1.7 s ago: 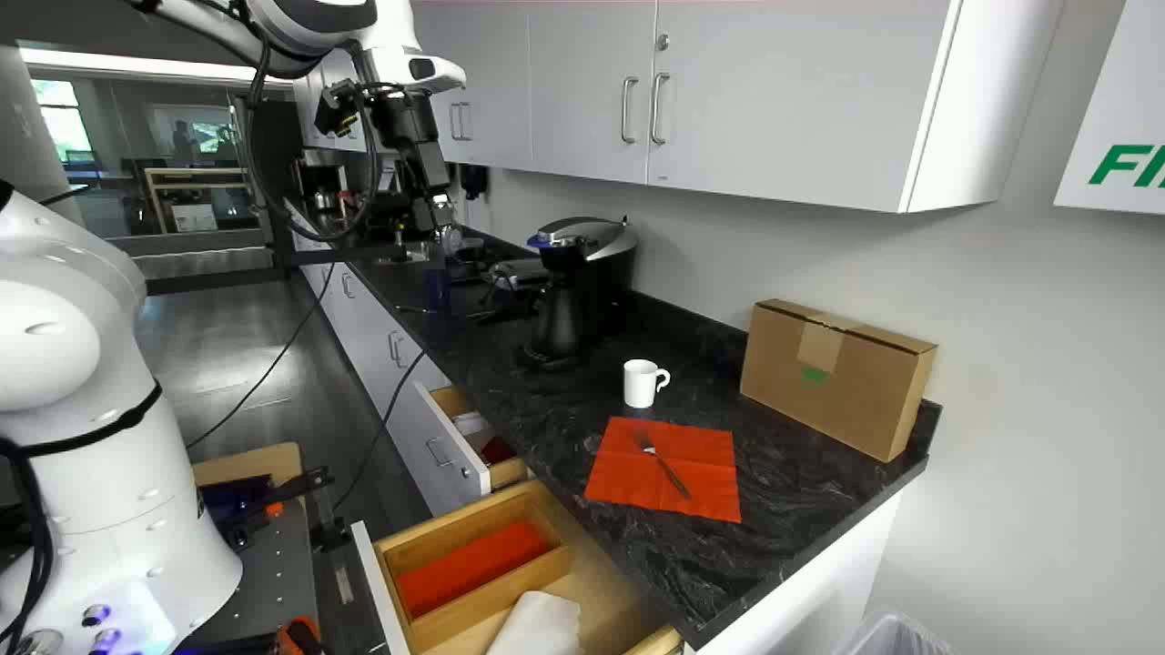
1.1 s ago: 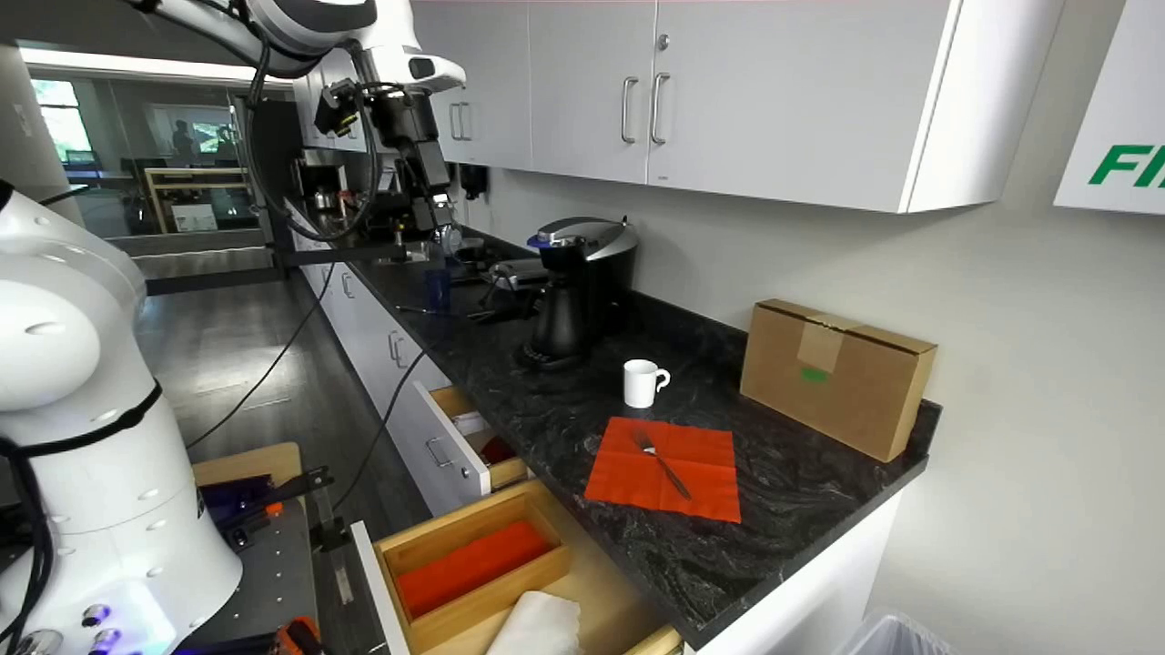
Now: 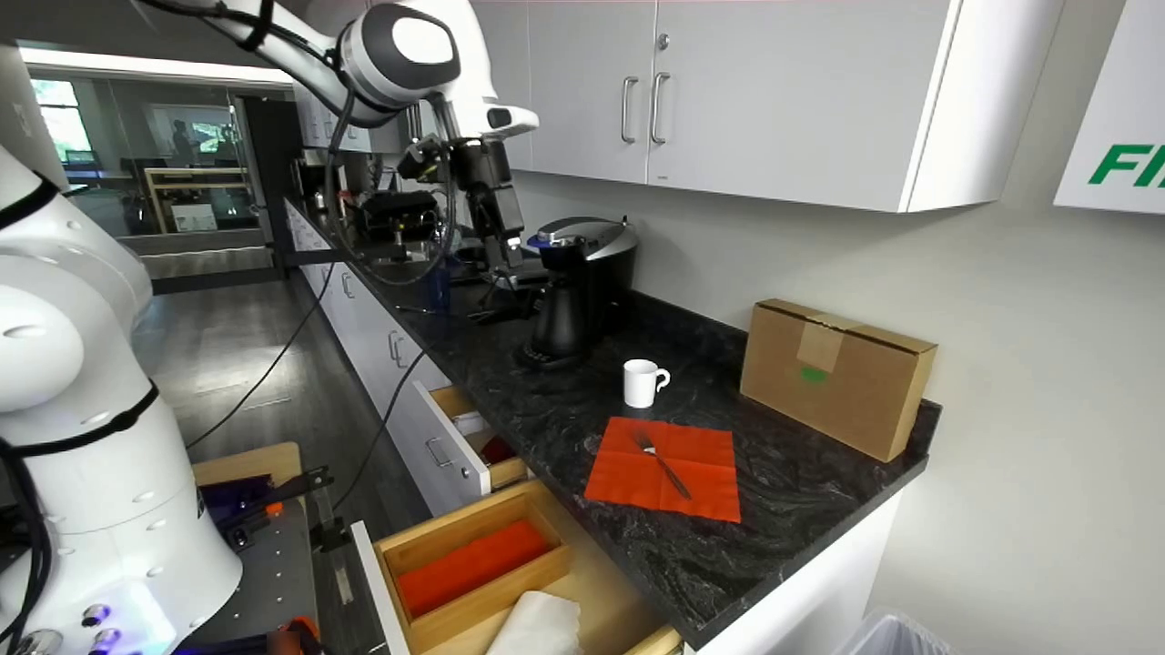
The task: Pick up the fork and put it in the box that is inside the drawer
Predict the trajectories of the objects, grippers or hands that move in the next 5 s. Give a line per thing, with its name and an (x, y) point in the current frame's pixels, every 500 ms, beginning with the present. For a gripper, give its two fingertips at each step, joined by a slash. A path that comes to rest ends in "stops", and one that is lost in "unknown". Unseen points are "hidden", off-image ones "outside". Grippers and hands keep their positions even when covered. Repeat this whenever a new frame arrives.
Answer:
gripper: (518, 265)/(500, 265) (572, 293)/(566, 281) (582, 321)/(595, 306) (575, 344)/(605, 330) (560, 356)/(595, 344) (566, 376)/(603, 364) (594, 428)/(638, 421) (625, 434)/(674, 430) (639, 445)/(687, 442) (639, 455)/(687, 452) (641, 471)/(691, 468)

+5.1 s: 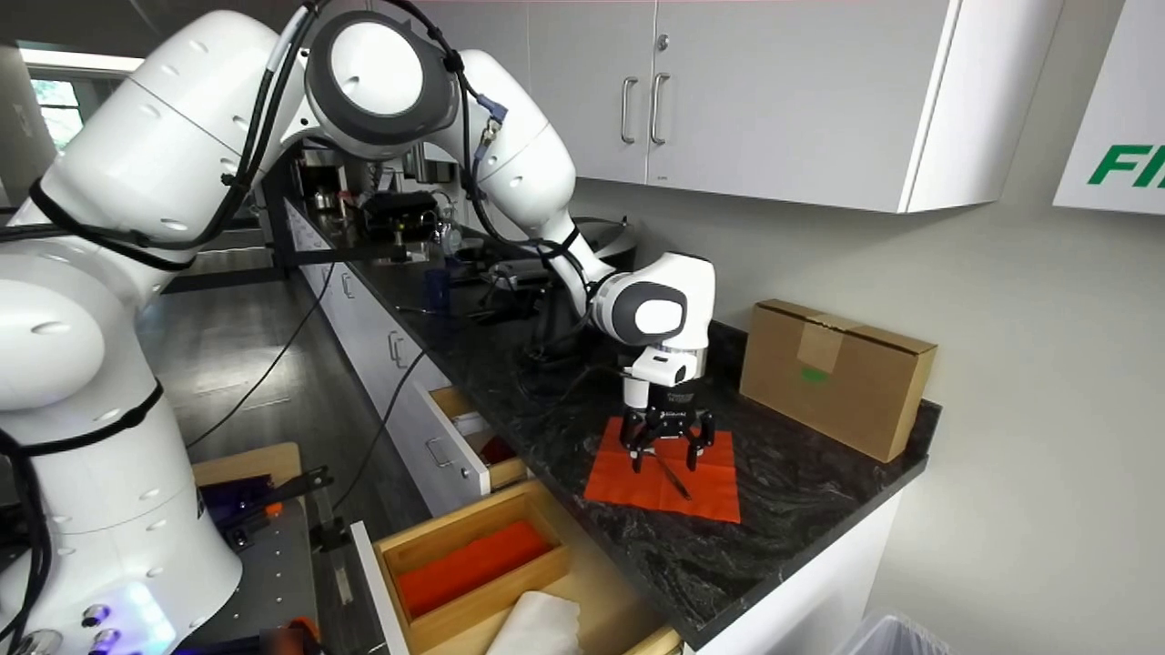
gripper: (641, 471)/(691, 468) (649, 471)/(697, 463) (650, 481)/(695, 470) (653, 482)/(697, 470) (655, 479)/(699, 468) (665, 478)/(694, 470) (659, 479)/(693, 471) (651, 479)/(695, 470) (658, 476)/(702, 467) (669, 479)/(693, 474) (678, 478)/(684, 477)

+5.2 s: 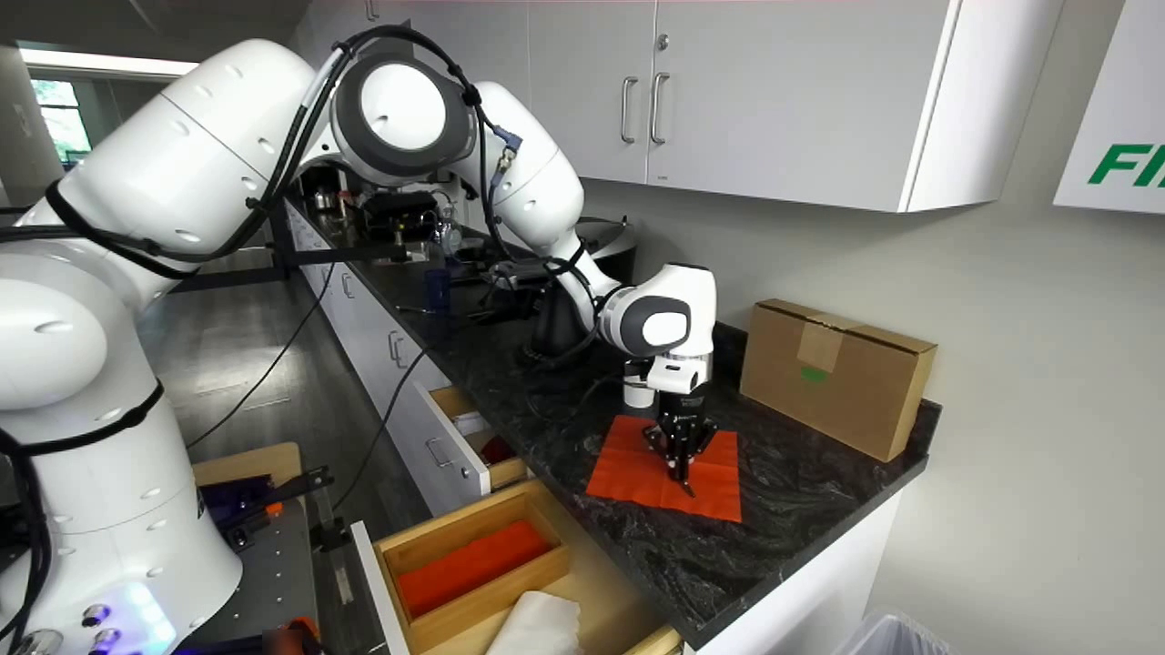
metal fork: (672, 464) (662, 434) (608, 424) (511, 424) (455, 422) (566, 439) (617, 438) (633, 435) (624, 431) (611, 428) (597, 426)
gripper: (678, 478)/(684, 477) (681, 445)/(688, 444) (608, 435)/(615, 435) (509, 432)/(515, 435) (450, 427)/(455, 430) (568, 457)/(573, 461) (608, 448)/(613, 452) (627, 444)/(633, 447) (620, 441)/(626, 444) (610, 440)/(615, 443) (589, 437)/(594, 441)

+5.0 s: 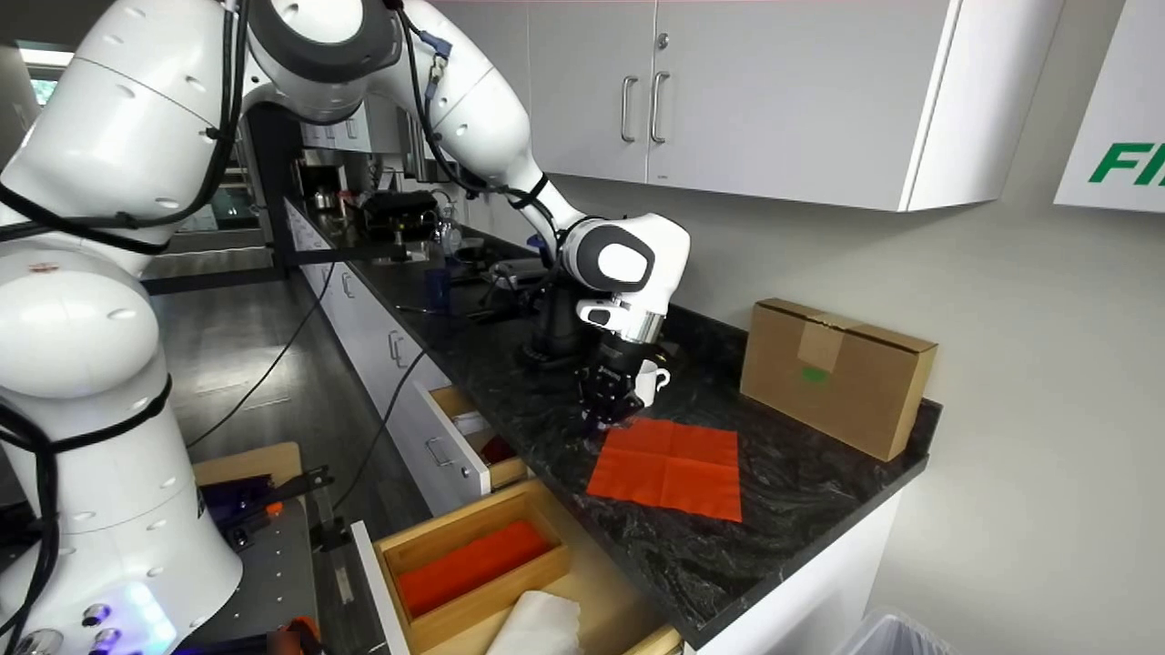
metal fork: (597, 426) (595, 428) (577, 444) (539, 476) (515, 475) (483, 489) (457, 493) (444, 495) (437, 557) stops
gripper: (589, 437)/(594, 441) (588, 438)/(593, 441) (576, 460)/(582, 463) (530, 486)/(534, 490) (506, 478)/(511, 482) (473, 492)/(476, 497) (444, 496)/(447, 501) (432, 494)/(435, 499) (428, 489)/(436, 504) (428, 477)/(444, 512) (420, 491)/(434, 540)

